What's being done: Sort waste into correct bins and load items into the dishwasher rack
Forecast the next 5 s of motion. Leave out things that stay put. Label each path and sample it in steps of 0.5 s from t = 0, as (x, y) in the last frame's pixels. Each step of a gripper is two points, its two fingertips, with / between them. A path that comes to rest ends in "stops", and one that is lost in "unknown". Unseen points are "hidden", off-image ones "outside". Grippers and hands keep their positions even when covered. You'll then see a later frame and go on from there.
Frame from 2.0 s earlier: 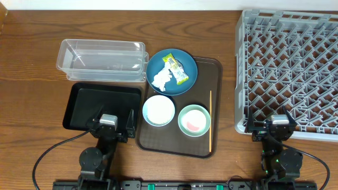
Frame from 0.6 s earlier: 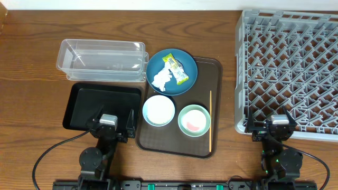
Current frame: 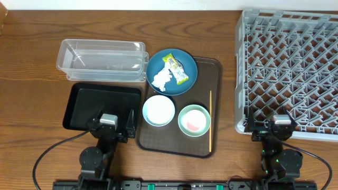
robot's left gripper: (105, 106)/(132, 111) (107, 106)/(133, 109) (107, 100)/(134, 101) (112, 94)/(138, 95) (132, 68)/(157, 73) (160, 69)/(178, 78) (161, 77)/(177, 85) (167, 82)/(170, 84) (152, 57)/(157, 59) (119, 51)/(133, 53) (155, 59)/(171, 63)
robot's right gripper: (250, 108)/(281, 107) (253, 105)/(283, 106) (250, 91)/(279, 92) (247, 87)/(275, 87) stops

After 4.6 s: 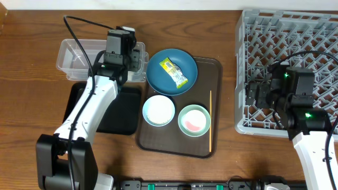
yellow snack wrapper: (174, 72) (174, 72) (174, 72) hidden hidden hidden hidden (116, 68) stops
pale pink cup: (194, 120) (194, 120) (194, 120) (194, 120) (194, 120) (194, 120) (194, 120) (194, 120) (194, 120) (194, 120) (185, 110)
robot's left gripper: (122, 51)/(136, 54) (160, 63)/(176, 66) (166, 75)/(178, 74) (175, 75)/(175, 75) (147, 57)/(148, 57) (112, 58)/(122, 57) (128, 68)/(138, 67) (156, 99)/(170, 102) (180, 109)/(193, 116) (186, 118)/(190, 120) (178, 106)/(179, 106)

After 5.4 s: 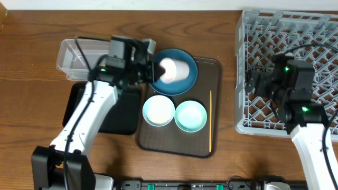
pale pink cup: (174, 70) (184, 71) (195, 77) (196, 77) (198, 77) (204, 79) (238, 63) (305, 76) hidden hidden hidden
robot's left gripper: (165, 70)/(165, 70) (175, 72)/(175, 72) (186, 77)/(186, 77) (188, 78)/(188, 78) (187, 78)/(188, 78) (163, 88)/(172, 86) (127, 87)/(141, 87) (123, 87)/(137, 87) stops
robot's right gripper: (246, 73)/(274, 76) (210, 84)/(217, 66) (201, 90)/(203, 66) (197, 89)/(196, 68) (197, 87)/(196, 72) (198, 85)/(205, 77) (240, 62)/(255, 59) (312, 69)/(330, 76) outside outside outside

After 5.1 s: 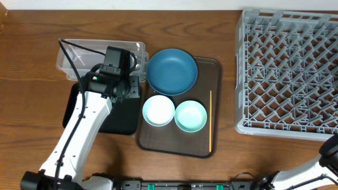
mint green bowl: (191, 116) (191, 116) (191, 116) (191, 116) (191, 116) (192, 116) (195, 114) (206, 99) (259, 47) (312, 21) hidden
robot's right gripper: outside outside outside (288, 54)/(301, 61) (216, 74)/(232, 70) (198, 107)/(207, 103) (206, 111)/(208, 110) (213, 94)/(213, 94) (288, 44)/(288, 44) outside outside

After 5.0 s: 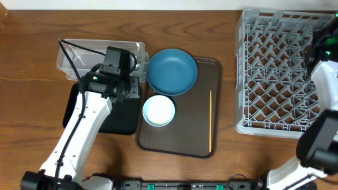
robot's left gripper: (122, 87)/(136, 87) (122, 87)/(136, 87) (122, 87)/(136, 87) (122, 87)/(136, 87) (122, 87)/(136, 87) (122, 89)/(136, 89) (129, 91)/(146, 92) (153, 101)/(170, 103) (170, 110)/(181, 113) (175, 112)/(177, 113) (173, 114)/(174, 114)
robot's right gripper: outside outside outside outside (328, 39)/outside (251, 56)/(271, 58) (221, 70)/(238, 68) (224, 72)/(242, 70) (230, 72)/(250, 71) stops

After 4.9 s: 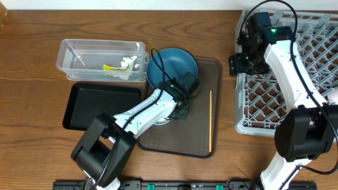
light blue bowl: (158, 109) (140, 101) (122, 94) (119, 96) (118, 96) (114, 96) (111, 95) (127, 97) (148, 100) (175, 108) (191, 111)
white rice: (159, 110) (139, 103) (120, 96) (114, 105) (111, 114) stops
robot's left gripper: (175, 113)/(175, 113) (162, 100)/(163, 101) (132, 87)/(133, 87) (117, 94)/(117, 94) (114, 89)/(114, 89) (109, 89)/(109, 88) (106, 88)/(105, 88) (109, 86)/(109, 86) (150, 94)/(150, 93) (190, 114)/(191, 114) (193, 111)/(199, 114)

